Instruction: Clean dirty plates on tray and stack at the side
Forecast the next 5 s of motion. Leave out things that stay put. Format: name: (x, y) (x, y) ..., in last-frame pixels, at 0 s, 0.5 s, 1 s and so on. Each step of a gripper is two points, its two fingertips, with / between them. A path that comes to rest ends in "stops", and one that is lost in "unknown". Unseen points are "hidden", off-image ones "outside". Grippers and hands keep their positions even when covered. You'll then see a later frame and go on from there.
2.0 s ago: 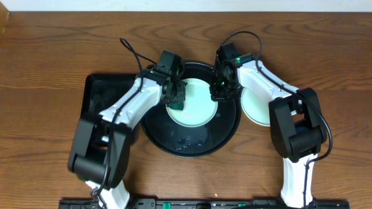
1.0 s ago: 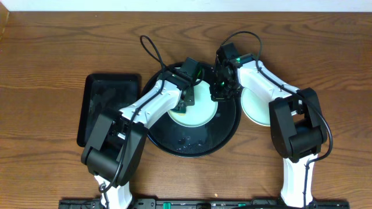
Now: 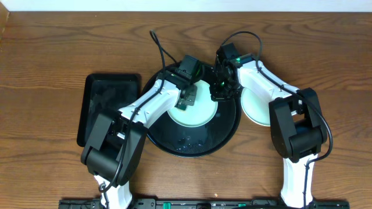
pale green plate: (192, 103) (192, 103) (192, 104) (192, 105) (192, 105) (191, 105) (191, 104) (194, 96) (193, 82) (190, 77) (189, 83)
green and yellow sponge: (184, 100) (183, 104) (193, 99) (183, 106) (173, 105) (162, 98) (144, 92) (117, 91) (110, 91) stops
robot's left gripper: (181, 96)/(182, 97) (184, 111)/(186, 111) (193, 94)/(194, 95) (174, 101)/(176, 102) (194, 108)/(195, 108) (174, 91)/(176, 91) (140, 82)/(141, 82) (109, 84)/(110, 83) stops
robot's right gripper: (215, 100)/(215, 100) (215, 100)/(215, 100) (215, 100)/(215, 100) (215, 100)/(215, 100) (215, 100)/(215, 100) (215, 100)/(215, 100) (215, 101)/(215, 101) (220, 88)/(220, 88) (216, 78)/(216, 78) (212, 73)/(212, 73) (210, 76)/(210, 76)

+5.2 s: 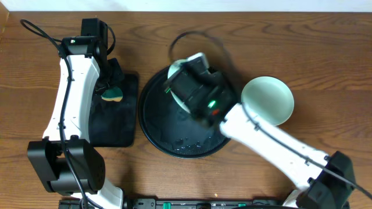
pale green plate: (188, 86) (226, 83) (263, 91) (267, 99) stops
green and yellow sponge: (112, 91) (113, 91) (113, 91) (113, 91) (114, 98) (116, 107) stops
robot's left gripper: (110, 84)/(112, 83) (111, 84)/(113, 83) (111, 84)/(113, 83) (111, 84)/(113, 83) (112, 92)/(114, 92) (115, 106)/(122, 105) (97, 86)/(119, 81) (83, 74)/(108, 69) stops
robot's right gripper: (213, 79)/(213, 79) (240, 81)/(240, 81) (296, 94)/(296, 94) (286, 98)/(296, 101) (281, 71)/(309, 78) (279, 70)/(307, 76) (279, 70)/(307, 76) (312, 41)/(352, 44) (326, 69)/outside (301, 86)/(341, 85) (275, 116)/(308, 111)

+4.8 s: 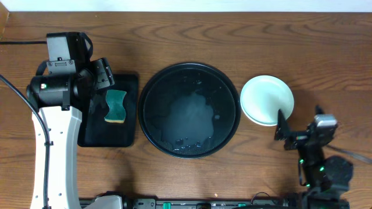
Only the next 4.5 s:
robot's left gripper: (83, 75)/(108, 69) (83, 75)/(108, 69) (83, 75)/(108, 69) (82, 73)/(107, 68) (76, 83)/(103, 77) (93, 115)/(116, 111) (96, 121)/(119, 117) stops
robot's right gripper: (279, 111)/(313, 108) (270, 121)/(301, 116) stops

